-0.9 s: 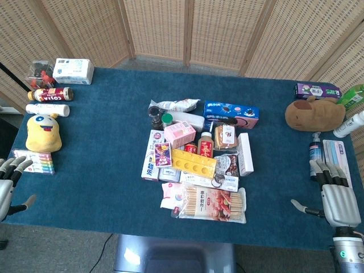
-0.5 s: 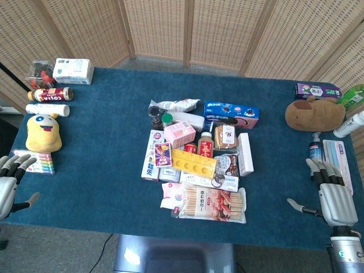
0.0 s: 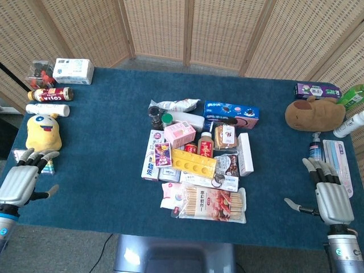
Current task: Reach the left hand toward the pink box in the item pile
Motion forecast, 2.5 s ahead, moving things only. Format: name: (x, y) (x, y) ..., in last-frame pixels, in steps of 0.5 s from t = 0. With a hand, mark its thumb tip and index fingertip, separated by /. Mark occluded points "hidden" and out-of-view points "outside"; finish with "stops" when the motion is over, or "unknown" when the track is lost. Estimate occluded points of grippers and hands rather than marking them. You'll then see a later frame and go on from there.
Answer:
purple card box: (163, 155) (163, 155) (163, 155) (163, 155) (163, 156) (153, 149)
left robot hand: (57, 186)/(58, 153) (102, 179)/(105, 139) (131, 175)/(136, 137) (149, 173)/(156, 137) (159, 172)/(166, 140) (151, 166)/(156, 133)
right robot hand: (286, 199)/(304, 159) (286, 202)/(304, 163) (293, 204)/(313, 164) (302, 206)/(324, 167) (309, 208)/(334, 169) (307, 208)/(331, 170)

